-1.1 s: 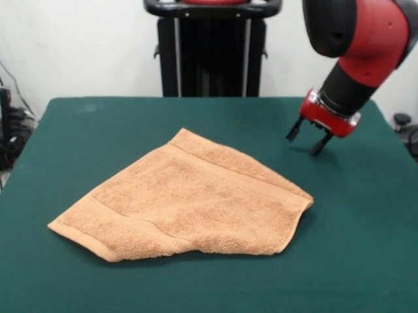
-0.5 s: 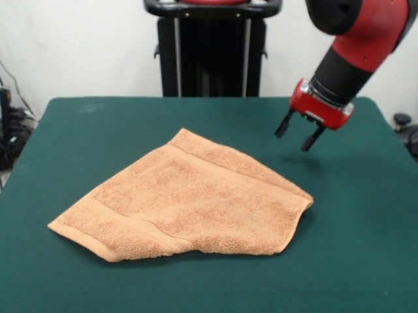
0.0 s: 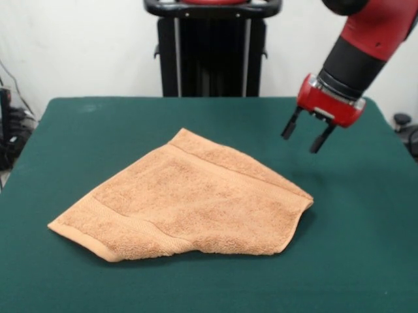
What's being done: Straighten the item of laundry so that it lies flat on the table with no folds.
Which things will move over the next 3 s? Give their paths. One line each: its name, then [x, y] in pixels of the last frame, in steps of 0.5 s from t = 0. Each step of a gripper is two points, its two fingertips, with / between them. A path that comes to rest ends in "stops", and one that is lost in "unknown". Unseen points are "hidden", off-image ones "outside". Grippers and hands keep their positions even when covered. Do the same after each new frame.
gripper: [309, 150]/[289, 139] [315, 158]/[293, 147] [314, 164]/[292, 153] [301, 174]/[278, 162] [272, 185]/[250, 173] [260, 193]/[237, 182] [266, 201]/[243, 191]

